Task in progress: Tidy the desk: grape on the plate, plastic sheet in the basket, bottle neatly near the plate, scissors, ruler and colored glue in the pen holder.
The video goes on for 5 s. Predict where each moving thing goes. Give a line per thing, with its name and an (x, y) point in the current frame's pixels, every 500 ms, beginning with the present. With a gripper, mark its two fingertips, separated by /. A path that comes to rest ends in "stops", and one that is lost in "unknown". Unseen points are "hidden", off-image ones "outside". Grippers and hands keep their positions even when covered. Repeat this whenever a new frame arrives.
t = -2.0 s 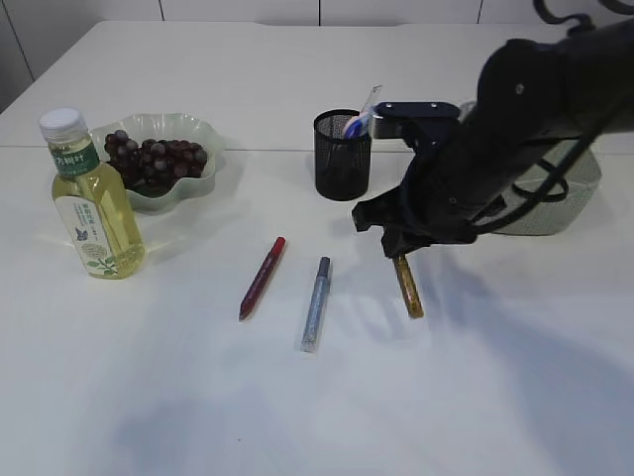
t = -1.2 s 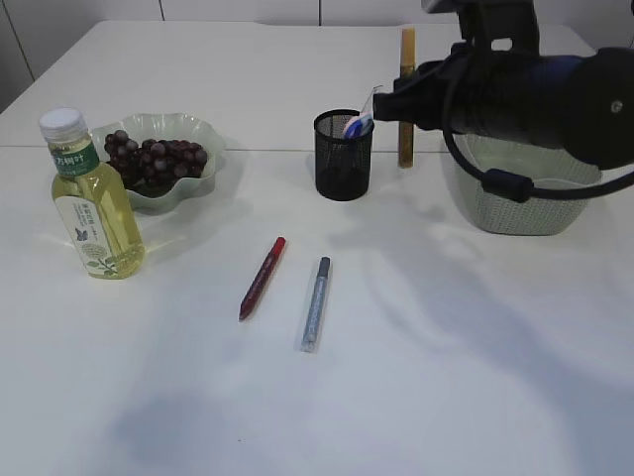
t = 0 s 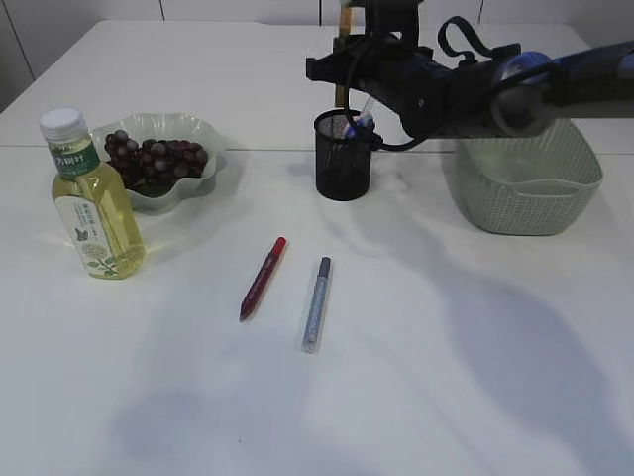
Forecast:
gold glitter glue pen: (343, 62) (344, 77) (340, 109) (337, 145) stops
robot's left gripper: outside outside outside outside outside outside (8, 206)/(37, 217) (117, 153)/(145, 160) (177, 166)/(203, 171) (234, 219)/(258, 224) (254, 251)/(278, 255)
robot's right gripper: (342, 48)/(345, 47) (341, 60)/(345, 60) (333, 77)/(349, 75) (326, 67)/(352, 64) (317, 19)/(347, 24) (338, 111)/(370, 115) (400, 128)/(435, 128) (505, 115)/(541, 115) (592, 192)/(632, 192) (579, 203)/(620, 208) (579, 204)/(620, 208)

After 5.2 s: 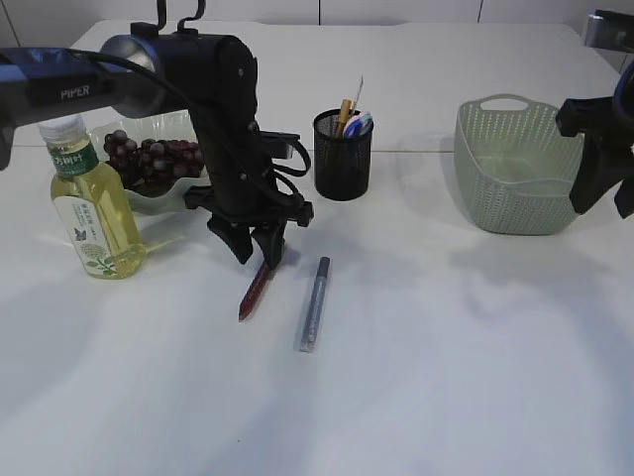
red glitter glue pen: (263, 279) (263, 279) (263, 279) (263, 279) (263, 279) (263, 279) (257, 278) (251, 278) (245, 279) (242, 272) (256, 234)
robot's left gripper: (253, 258)/(277, 262) (253, 268)/(276, 272) (253, 267)/(277, 271) (261, 260)/(282, 263) (262, 267)/(283, 271) (265, 270)/(282, 273) (261, 271)/(267, 272) (258, 276)/(264, 277) (271, 285)/(277, 286) (244, 273)/(250, 274) (260, 233)/(266, 234)

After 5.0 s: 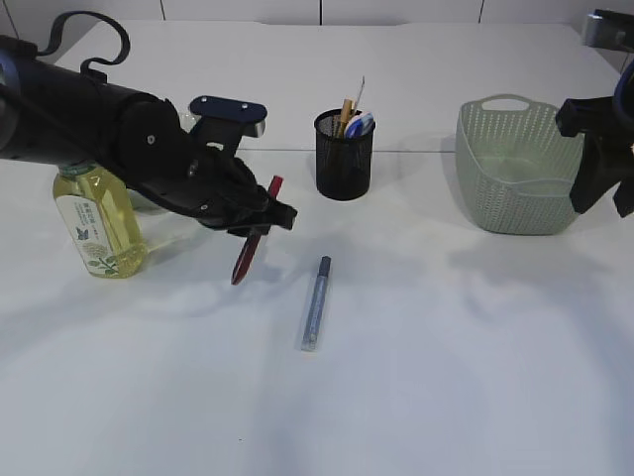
red glitter glue pen: (257, 231) (294, 81) (312, 51) (324, 33) (323, 47) (324, 50) (326, 57) (328, 64) (330, 102) (331, 146) (331, 147)
robot's left gripper: (264, 225)/(269, 226) (298, 66)/(304, 67) (314, 25)/(320, 25) (333, 33)/(339, 33) (329, 45)/(334, 45) (330, 48)/(336, 48) (331, 54)/(337, 54) (333, 56)/(340, 57) (333, 55)/(346, 56) (330, 59)/(345, 61) (284, 37)/(302, 38)

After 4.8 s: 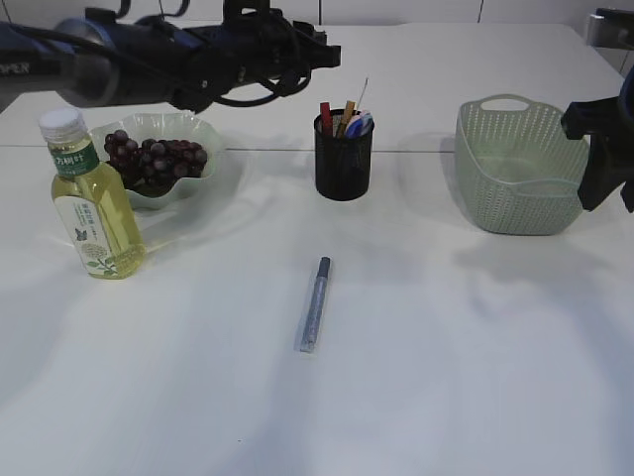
robot's left gripper: (308, 39)/(325, 41) (268, 89)/(288, 92) (266, 196)/(286, 198) (295, 278)/(315, 282) (314, 271)/(333, 274) (310, 291)/(329, 295) (312, 288)/(331, 292) (313, 288)/(332, 291) (313, 290)/(332, 293) (318, 297)/(338, 299) (314, 299)/(329, 302)

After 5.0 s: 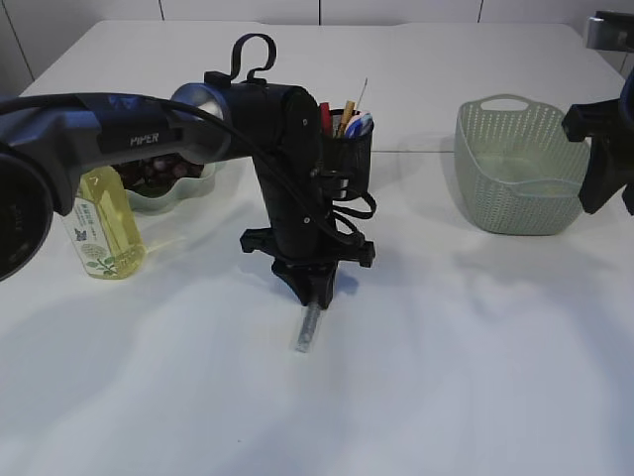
silver glitter glue pen: (315, 305) (307, 305) (294, 306) (276, 298) (274, 241) (297, 126) (325, 77) (336, 69) (335, 79) (339, 83) (339, 85)
robot's left gripper: (314, 299)/(329, 302) (311, 302)/(314, 302) (302, 301)/(305, 302) (285, 296)/(288, 297) (282, 241)/(285, 242) (304, 108)/(308, 108) (331, 69)/(334, 69) (347, 66)/(350, 66) (344, 68)/(347, 68) (348, 78)/(351, 78) (348, 81)/(350, 81)
robot's right gripper: (589, 203)/(628, 204) (589, 203)/(628, 204) (589, 203)/(628, 204) (589, 204)/(628, 205) (590, 204)/(629, 205) (590, 204)/(629, 205) (590, 204)/(629, 205) (586, 197)/(624, 198) (583, 192)/(621, 193) stops

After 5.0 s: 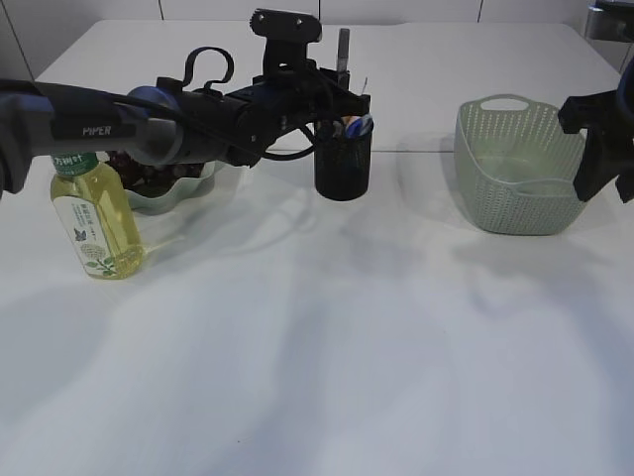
silver glitter glue pen: (339, 85) (339, 87) (339, 104) (339, 131) (339, 140) (340, 146) stops
robot's left gripper: (348, 81)/(350, 81) (347, 82)/(350, 82) (346, 85)/(352, 86) (338, 87)/(354, 90) (322, 77)/(340, 80) (267, 26)/(293, 29) outside outside outside outside outside
robot's right gripper: (582, 191)/(621, 192) (582, 191)/(621, 192) (583, 191)/(621, 192) (583, 192)/(621, 193) (586, 197)/(624, 198) (576, 178)/(629, 181) (581, 146)/outside outside outside outside outside

